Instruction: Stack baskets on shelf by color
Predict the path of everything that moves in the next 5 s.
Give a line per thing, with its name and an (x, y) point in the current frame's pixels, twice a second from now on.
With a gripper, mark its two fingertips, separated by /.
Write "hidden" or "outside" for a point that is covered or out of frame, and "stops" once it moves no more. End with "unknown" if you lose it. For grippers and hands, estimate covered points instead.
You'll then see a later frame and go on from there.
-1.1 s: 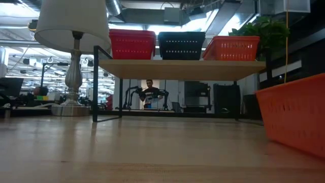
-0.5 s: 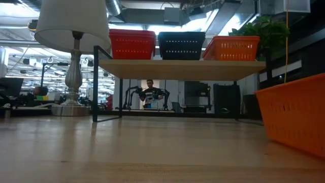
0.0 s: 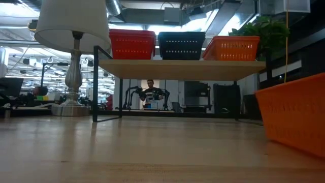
orange plastic basket: (303, 115) (257, 20) (245, 4) (243, 10) (241, 24) (235, 32) (234, 41) (234, 45) stops
left gripper: outside outside outside outside outside outside outside outside (67, 6)/(58, 27) (73, 18)/(66, 50) (84, 26)/(70, 53)
right gripper: outside outside outside (245, 5)/(248, 4) (240, 21)/(243, 19) (235, 28)/(238, 26) outside outside (281, 33)/(285, 42) (280, 45)/(283, 54) (278, 43)/(281, 57)

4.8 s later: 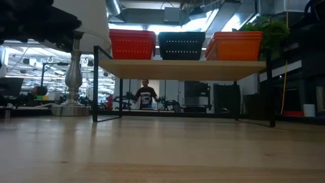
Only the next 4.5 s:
left gripper: (82, 23)/(70, 52) (88, 31)/(70, 55) stops

